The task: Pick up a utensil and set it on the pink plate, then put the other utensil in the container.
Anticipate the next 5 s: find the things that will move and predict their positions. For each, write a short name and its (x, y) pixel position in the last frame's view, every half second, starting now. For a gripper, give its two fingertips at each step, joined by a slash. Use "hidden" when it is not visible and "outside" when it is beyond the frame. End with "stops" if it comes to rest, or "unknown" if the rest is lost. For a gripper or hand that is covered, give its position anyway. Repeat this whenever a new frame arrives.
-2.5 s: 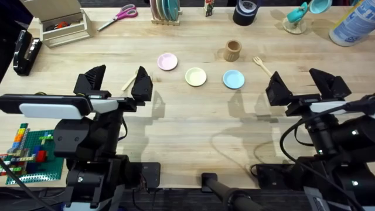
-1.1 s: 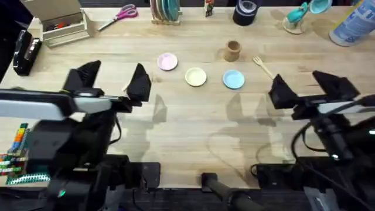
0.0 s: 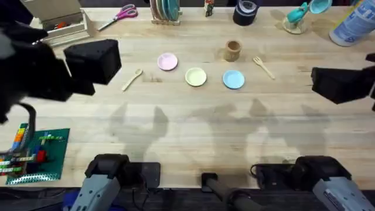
robot's left gripper: (47, 31)/(105, 40) (80, 46)/(124, 56) (92, 52)/(130, 61) (112, 58)/(140, 67) (114, 68)/(141, 75) (115, 72)/(138, 80) (120, 69)/(140, 79) (122, 67)/(142, 78) (124, 71)/(143, 81) (128, 77)/(141, 84) (133, 80)/(138, 83)
robot's right gripper: (318, 67)/(368, 55) (311, 67)/(358, 54) stops

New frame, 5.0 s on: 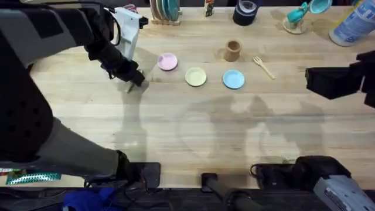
small wooden spoon: (136, 80) (138, 81) (140, 82) (144, 72) (155, 64) (167, 57) (172, 58) (170, 59) stops
robot's left gripper: (133, 80)/(138, 83) (137, 81)/(137, 81) (139, 83)/(139, 83) (137, 69)/(137, 69) (159, 65)/(159, 65) (171, 58)/(171, 58) (170, 58)/(170, 58) (169, 59)/(169, 59) (167, 59)/(169, 60) (166, 59)/(170, 60) (154, 52)/(177, 59)

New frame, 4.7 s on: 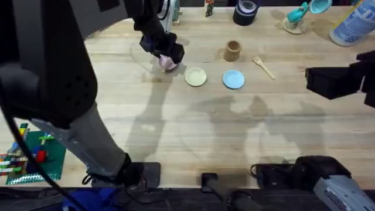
robot's left gripper: (162, 57)/(175, 60) (149, 51)/(175, 58) (134, 57)/(165, 66) (117, 57)/(152, 74) (120, 72)/(154, 96) (131, 78)/(162, 101) stops
robot's right gripper: (311, 67)/(358, 55) (311, 67)/(358, 55) (311, 67)/(358, 55) (311, 67)/(358, 55) (311, 67)/(358, 55) (309, 74)/(354, 62) (307, 76)/(352, 62) (288, 81)/(319, 62) (271, 75)/(292, 59) (258, 76)/(274, 62) (257, 69)/(274, 56)

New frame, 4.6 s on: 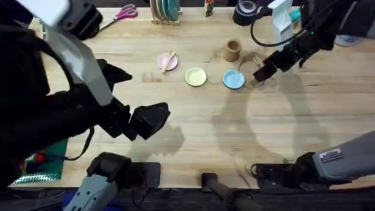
small wooden fork: (264, 67) (264, 67) (262, 67) (262, 67) (262, 67) (262, 67) (262, 67) (260, 65) (258, 63) (248, 31) (233, 16)
robot's right gripper: (257, 76)/(273, 63) (256, 68)/(274, 55) (253, 69)/(271, 58) (248, 68)/(265, 57) (249, 70)/(267, 59) (250, 72)/(267, 61) (261, 67)/(262, 67) (261, 67)/(262, 67) (260, 60)/(260, 60) (248, 28)/(248, 28) (231, 13)/(231, 13)

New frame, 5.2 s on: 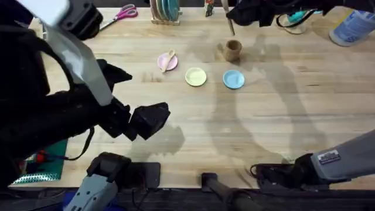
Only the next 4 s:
small wooden fork: (228, 14) (239, 11) (238, 16) (232, 27) (230, 36) (230, 40) stops
robot's right gripper: (229, 12)/(229, 12) (245, 2)/(245, 2) (238, 15)/(238, 15) (233, 24)/(233, 24) (230, 32)/(230, 32) (231, 37)/(231, 37) (230, 41)/(231, 36) (234, 40)/(236, 29) (241, 41)/(247, 28)

